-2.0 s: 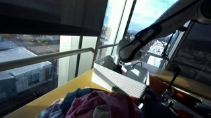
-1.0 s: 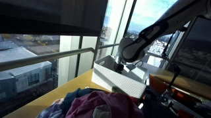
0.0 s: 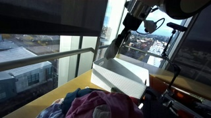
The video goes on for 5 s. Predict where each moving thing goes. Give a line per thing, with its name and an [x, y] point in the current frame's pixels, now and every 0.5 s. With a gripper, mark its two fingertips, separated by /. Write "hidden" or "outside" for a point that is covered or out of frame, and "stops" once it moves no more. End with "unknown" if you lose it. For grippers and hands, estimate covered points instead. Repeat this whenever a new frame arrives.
small white sock: [111, 50] [109, 64] [108, 84] [108, 93] hidden hidden hidden hidden hidden [108, 94] [108, 94]
magenta cloth: [105, 107] [105, 107] [105, 107] [105, 107] [105, 107] [105, 107] [108, 98] [111, 89] [114, 80] [122, 36] [131, 24]
cream ribbed cloth: [102, 112] [102, 112] [102, 112] [102, 112] [102, 112] [102, 112] [105, 106] [108, 100] [110, 93] [118, 66] [126, 51]
gripper: [117, 48]/[117, 48] [115, 59]/[115, 59] [117, 63]/[114, 70] [120, 67]/[115, 83] [111, 73]/[104, 90] [107, 91]/[100, 109] [107, 98]/[102, 110] [110, 96]/[108, 99] [116, 65]/[115, 66] [127, 26]/[126, 25] [141, 9]/[140, 8]

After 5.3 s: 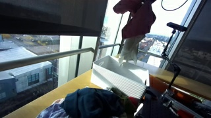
magenta cloth: [137, 17] [128, 54] [125, 74] [125, 79] hidden hidden hidden hidden hidden [125, 79] [125, 79]
cream ribbed cloth: [132, 42] [125, 64] hidden hidden hidden hidden hidden hidden hidden hidden hidden
dark teal cloth: [91, 103] [91, 103] [91, 103] [91, 103] [90, 103] [90, 103] [90, 103] [97, 90] [106, 71] [115, 56] [124, 50]
gripper: [141, 11]/[140, 10] [140, 29]/[139, 29] [139, 36]/[133, 35] [126, 48]/[119, 50] [114, 72]/[107, 83] [106, 94]/[100, 110] [102, 100]/[96, 114] [104, 96]/[102, 100] [111, 68]/[110, 69] [122, 35]/[121, 35] [133, 25]/[132, 24]

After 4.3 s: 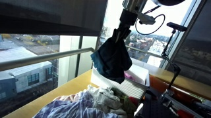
dark teal cloth: [112, 58] [121, 52] [131, 46] [124, 74] [124, 74] [124, 74] [124, 74] hidden hidden [124, 74] [124, 74]
lavender patterned cloth: [73, 110] [73, 110] [73, 110] [73, 110] [73, 110] [73, 110] [73, 110] [73, 110] [73, 110] [78, 104] [88, 74]
light grey cloth: [106, 102] [106, 102] [106, 102] [106, 102] [106, 102] [106, 102] [106, 102] [106, 102] [106, 103] [110, 101] [115, 79]
gripper: [117, 45]/[116, 46] [132, 22]/[131, 22] [135, 33]/[133, 33] [134, 34]/[129, 35] [125, 50]/[117, 56] [113, 84]/[106, 99] [104, 104]/outside [104, 108]/outside [103, 116]/outside [102, 99]/[101, 101] [104, 45]/[103, 46]

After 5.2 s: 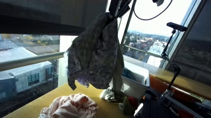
lavender patterned cloth: [93, 55] [113, 25] [129, 29] [124, 47] [120, 66] [119, 73] [119, 73] [119, 73] hidden hidden hidden
light grey cloth: [116, 64] [130, 31] [140, 33] [137, 49] [134, 66] [133, 73] stops
gripper: [109, 24]/[108, 24] outside [139, 4]/[138, 4] [137, 19]/[136, 18] [138, 23]/[134, 22] [134, 23]/[127, 20] [119, 45]/[112, 49] [101, 72]/[95, 85] [85, 84]/[78, 98] [77, 97]/[69, 112] [77, 106]/[72, 115]

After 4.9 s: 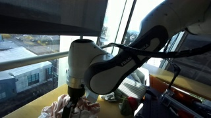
pale peach cloth: [70, 109] [77, 95] [85, 80] [103, 57] [121, 33] [120, 48] [118, 63] [118, 65] stops
gripper: [77, 106]/[72, 116] [82, 100]/[80, 103] [92, 61]/[90, 62] [109, 23]/[108, 23] [127, 21]/[126, 21] [129, 30]/[128, 30] [131, 32]/[126, 32] [129, 34]/[122, 34] [131, 52]/[129, 58] [138, 62]/[145, 73] [134, 74]/[147, 86]

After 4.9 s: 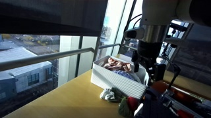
small white sock: [108, 94] [108, 94] [108, 94] [108, 94] hidden [116, 101] [111, 101] [107, 105] [105, 106] stops
red plush radish with green leaves: [125, 101] [125, 101] [125, 101] [125, 102] [127, 106] [127, 107] [125, 97] [131, 59] [132, 40] [128, 40] [119, 58]
gripper: [136, 72]/[149, 84] [126, 77]/[140, 87] [122, 86]/[136, 92] [119, 92]/[133, 97] [123, 102]/[137, 108] [127, 105]/[134, 109] [128, 98]/[130, 101] [132, 59]/[134, 61] [134, 40]/[135, 42] [127, 41]/[128, 42] [125, 41]/[125, 44]

